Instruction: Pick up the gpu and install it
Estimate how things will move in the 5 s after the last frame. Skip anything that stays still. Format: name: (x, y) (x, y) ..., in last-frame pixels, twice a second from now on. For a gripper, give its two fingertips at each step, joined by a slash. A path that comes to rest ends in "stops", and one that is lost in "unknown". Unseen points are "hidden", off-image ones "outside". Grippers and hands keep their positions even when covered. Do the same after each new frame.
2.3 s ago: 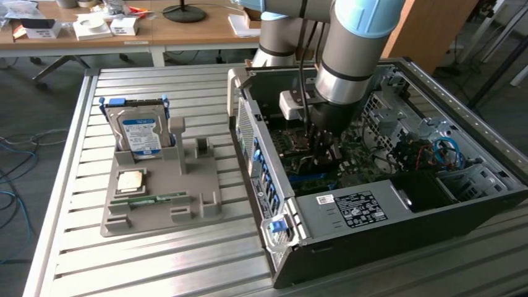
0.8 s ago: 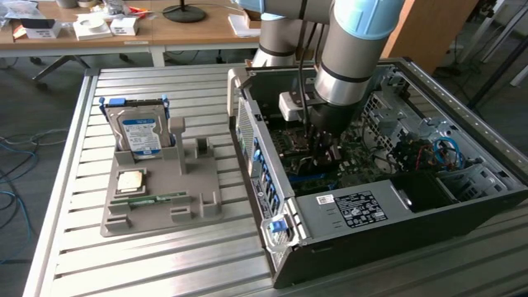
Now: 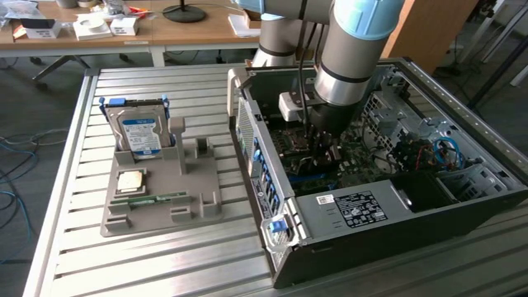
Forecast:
gripper: (315, 166)/(314, 161) (315, 166)/(314, 160) (315, 166)/(314, 160) (314, 166)/(314, 158) (314, 165)/(314, 157) (314, 164)/(314, 155) (314, 160)/(314, 151) (314, 157)/(314, 147) (315, 154)/(315, 145) (316, 151)/(316, 141) (317, 149)/(317, 139)

